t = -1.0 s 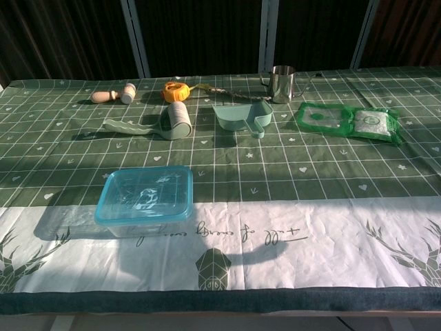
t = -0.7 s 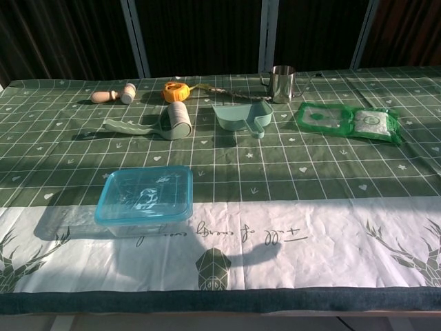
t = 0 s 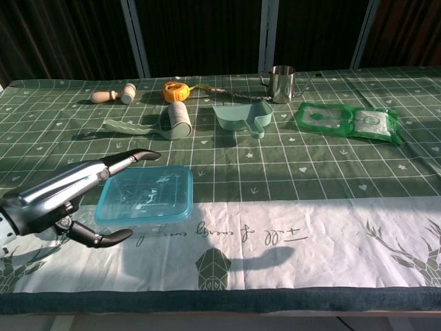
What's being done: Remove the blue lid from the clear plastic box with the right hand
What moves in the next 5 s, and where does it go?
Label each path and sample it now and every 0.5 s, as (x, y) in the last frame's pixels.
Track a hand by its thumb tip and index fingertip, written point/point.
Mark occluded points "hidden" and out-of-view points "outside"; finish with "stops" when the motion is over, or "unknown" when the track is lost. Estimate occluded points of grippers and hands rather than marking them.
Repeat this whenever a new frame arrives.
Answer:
blue plastic lid: (146, 194) (148, 191) (150, 187) (182, 199) (194, 204) (194, 204) (192, 206) (191, 206) stops
clear plastic box: (148, 205) (150, 202) (152, 199) (183, 210) (194, 215) (194, 215) (193, 217) (192, 217) (191, 217) stops
left robot hand: (132, 232)/(161, 155) (152, 224)/(177, 157) (154, 221)/(174, 153) (185, 234)/(205, 161) (195, 240)/(216, 165) (196, 241)/(217, 165) (193, 242)/(214, 166) (194, 244)/(215, 167) (193, 244)/(214, 168) stops
right robot hand: outside outside outside (411, 228)/(349, 144) (302, 235)/(277, 206) (248, 242)/(233, 221) (236, 239)/(227, 221) (233, 237)/(225, 220) (230, 236)/(222, 218) (226, 231)/(218, 212) (220, 224)/(215, 208)

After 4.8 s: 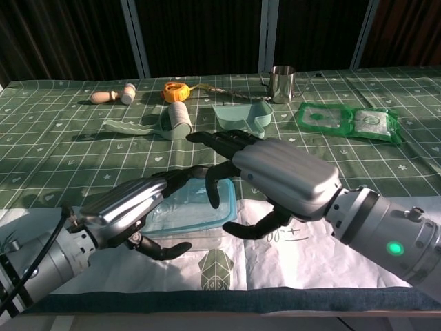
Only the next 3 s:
blue plastic lid: (187, 205) (190, 205) (197, 189) (211, 164) (257, 150) (309, 153) (312, 180)
clear plastic box: (188, 218) (189, 218) (194, 206) (191, 191) (189, 186) stops
left robot hand: (192, 245)/(212, 170) (193, 251)/(215, 173) (190, 235)/(213, 156) (167, 212)/(189, 137) (132, 199)/(151, 125) (88, 196)/(109, 122) (40, 214)/(65, 141)
right robot hand: (223, 226)/(216, 207) (216, 220)/(214, 209) (218, 208)/(224, 203) (232, 184)/(243, 179) (275, 168)/(288, 162) (326, 172)/(327, 155) (340, 213)/(294, 154)

